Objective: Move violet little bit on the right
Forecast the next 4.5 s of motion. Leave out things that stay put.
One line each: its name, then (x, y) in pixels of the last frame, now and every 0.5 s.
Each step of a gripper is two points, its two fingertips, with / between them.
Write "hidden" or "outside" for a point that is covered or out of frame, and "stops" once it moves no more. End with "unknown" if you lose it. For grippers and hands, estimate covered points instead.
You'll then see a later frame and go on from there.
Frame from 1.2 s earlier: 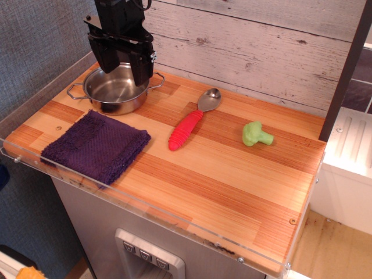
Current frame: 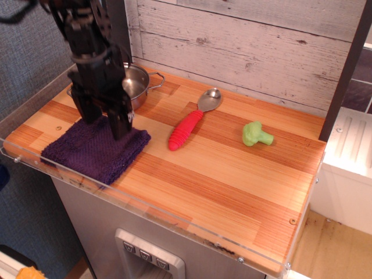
violet cloth: (96, 147) (98, 148) (98, 151) (131, 167) (184, 188) (225, 203) (225, 191) (219, 177) stops
black robot gripper: (91, 121)/(120, 138) (98, 132)/(124, 150) (98, 137)/(124, 155) (121, 163)/(154, 178) (173, 184)/(211, 202) (214, 194)/(255, 214) (213, 181)/(253, 201) (210, 151)/(251, 170) (197, 93)/(239, 111) (141, 76)/(182, 94)

